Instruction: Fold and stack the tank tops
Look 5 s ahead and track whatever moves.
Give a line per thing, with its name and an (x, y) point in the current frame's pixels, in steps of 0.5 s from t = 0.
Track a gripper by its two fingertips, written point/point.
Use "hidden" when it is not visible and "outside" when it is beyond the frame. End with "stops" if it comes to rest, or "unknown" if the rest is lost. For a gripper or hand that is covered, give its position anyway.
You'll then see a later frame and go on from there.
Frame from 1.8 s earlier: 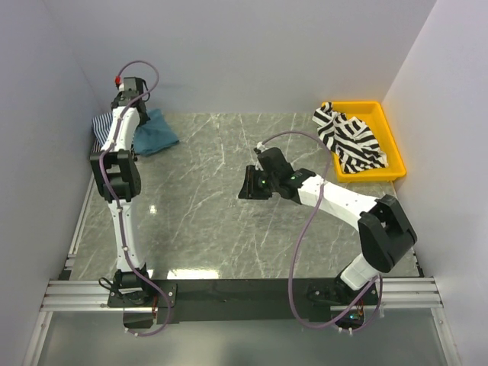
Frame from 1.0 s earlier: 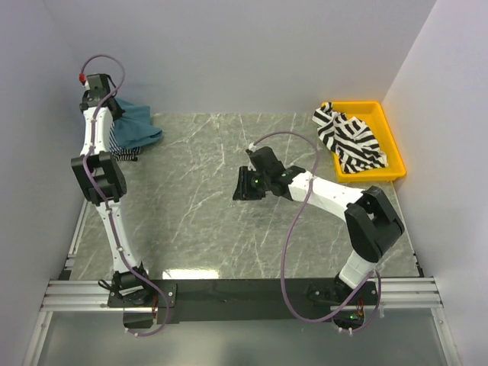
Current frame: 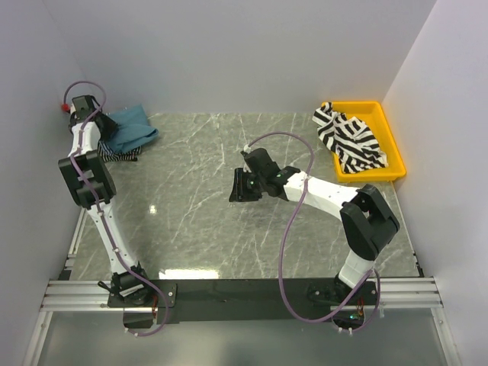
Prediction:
black-and-white wide-striped tank top: (352, 141) (352, 141) (352, 141) (352, 141) (352, 141) (352, 141) (352, 141) (351, 141) (351, 140) (314, 144) (274, 148)
robot's left gripper: (110, 137)/(116, 129) (96, 111)/(103, 101) (131, 124)/(135, 118) (123, 151)/(126, 146) (128, 138)/(133, 128) (196, 157)/(206, 151) (206, 180)/(217, 179) (205, 184)/(217, 184) (205, 186)/(217, 186) (207, 185)/(218, 185) (200, 179)/(211, 177)
robot's right gripper: (230, 200)/(236, 200) (230, 201)/(236, 201) (232, 204)/(238, 204) (234, 207)/(240, 207) (240, 195)/(247, 195) (321, 137)/(330, 144) (329, 123)/(339, 130) (325, 121)/(334, 126) (335, 119)/(335, 119) (370, 76)/(370, 76) (335, 31)/(335, 31)

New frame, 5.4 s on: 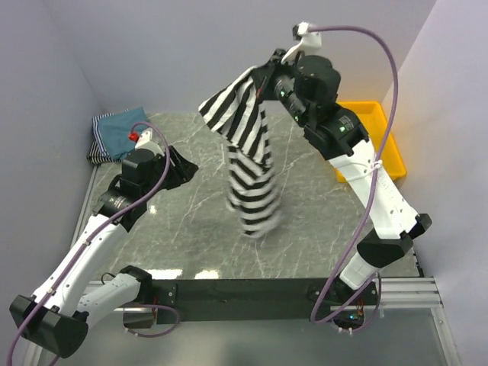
black-and-white wide-striped tank top: (246, 151) (247, 163) (261, 178) (264, 181) (264, 181) (264, 184) (254, 194) (248, 199) stops
robot's left gripper: (185, 171)/(197, 167) (195, 180)/(207, 175) (217, 212)/(227, 207) (235, 208)/(244, 204) (239, 210)/(247, 206) (250, 209)/(250, 209) (205, 213)/(206, 212) (191, 218)/(199, 212) (199, 207)/(208, 203) (206, 207)/(216, 204) (211, 208)/(216, 206)
robot's right gripper: (253, 70)/(253, 70) (291, 200)/(291, 200) (267, 223)/(274, 226) (249, 199)/(262, 199) (256, 208)/(262, 207) (279, 208)/(279, 208) (299, 234)/(299, 234) (293, 227)/(299, 230) (285, 229)/(292, 231) (291, 239)/(291, 239) (291, 240)/(292, 240)

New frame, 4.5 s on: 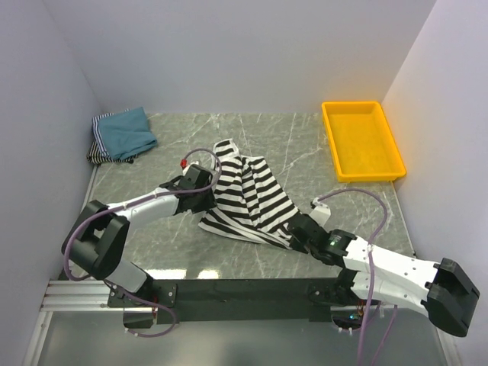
black-and-white wide-striped tank top: (247, 199) (247, 199) (247, 199) (247, 200) (246, 202) (246, 203) (248, 186) (252, 157) (249, 138) (243, 117) (231, 81)
robot's left gripper: (206, 208)/(216, 204) (210, 207)/(216, 206) (212, 205)/(212, 205) (209, 216)/(209, 216) (208, 233)/(208, 233) (208, 232)/(208, 232) (197, 221)/(197, 221) (170, 157)/(170, 157) (130, 86)/(130, 86) (153, 37)/(153, 37) (153, 39)/(153, 39)
robot's right gripper: (292, 240)/(292, 240) (291, 240)/(292, 241) (289, 235)/(298, 238) (281, 223)/(291, 225) (274, 229)/(285, 229) (279, 230)/(285, 230) (296, 215)/(296, 215) (331, 156)/(331, 156) (370, 77)/(370, 77) (323, 29)/(323, 29) (313, 48)/(313, 48)

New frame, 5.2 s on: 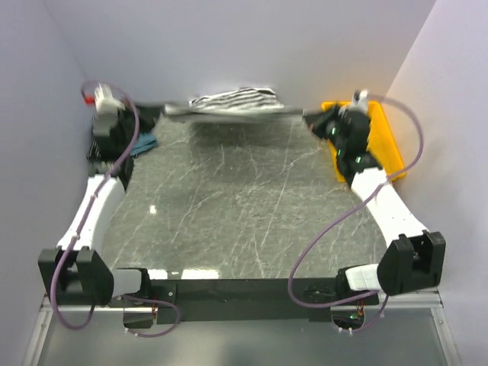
black-and-white wide-striped tank top: (235, 105) (234, 183) (233, 189) stops
robot's left gripper: (162, 106)/(162, 106) (183, 215)/(187, 209) (174, 204)/(177, 200) (179, 219)/(180, 218) (185, 219)/(185, 218) (188, 221)/(188, 220) (187, 219)/(188, 218) (185, 221)/(186, 220) (184, 219)/(185, 218) (183, 218)/(184, 217) (183, 213)/(187, 209)
robot's right gripper: (304, 116)/(304, 116) (297, 210)/(302, 216) (293, 211)/(300, 215) (295, 223)/(302, 227) (295, 236)/(301, 238) (290, 233)/(298, 235) (292, 236)/(300, 238) (297, 236)/(297, 236) (299, 229)/(299, 229) (304, 232)/(308, 234) (268, 232)/(273, 232)

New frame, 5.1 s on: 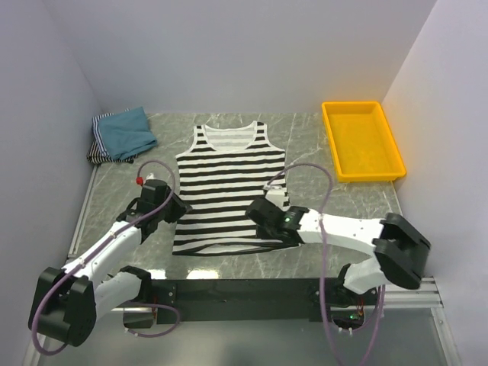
black-and-white wide-striped tank top: (234, 190) (234, 190) (235, 190) (236, 193) (239, 197) stops
robot's left gripper: (188, 210)/(191, 208) (205, 236)/(205, 236) (209, 236)/(209, 236) (209, 248)/(209, 248) (200, 218)/(206, 214) (172, 194)/(176, 188) (176, 181)/(181, 176) (177, 181)/(181, 176) (175, 179)/(179, 174) (174, 180)/(179, 175) (176, 174)/(178, 172)
robot's right gripper: (259, 231)/(264, 231) (245, 236)/(250, 236) (253, 236)/(260, 236) (272, 233)/(281, 235) (289, 228)/(298, 232) (220, 236)/(229, 234) (197, 260)/(206, 255) (195, 270)/(202, 266) (204, 267)/(204, 267) (201, 266)/(201, 266) (198, 263)/(198, 263)

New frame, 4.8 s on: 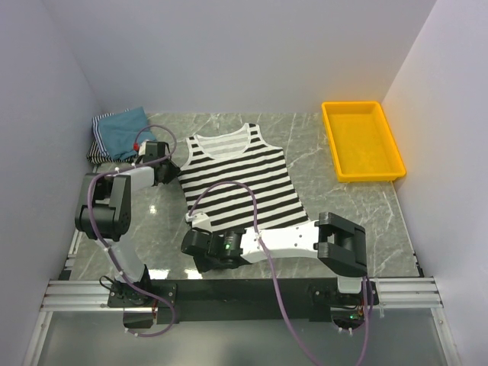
black-and-white wide-striped tank top: (240, 198) (238, 199) (223, 201) (230, 198) (233, 198) stops
robot's left gripper: (175, 176)/(179, 172) (173, 174)/(173, 174) (157, 170)/(157, 170) (182, 152)/(182, 152) (207, 157)/(207, 157) (208, 159)/(213, 155) (228, 140)/(237, 136) (258, 154)/(268, 153) (256, 144)/(266, 143) (259, 152)/(268, 152) (263, 152)/(266, 152)
robot's right gripper: (199, 264)/(199, 264) (197, 265)/(197, 265) (185, 269)/(185, 269) (217, 250)/(217, 250) (236, 252)/(236, 252) (240, 251)/(245, 251) (276, 231)/(285, 235) (292, 237)/(301, 243) stops

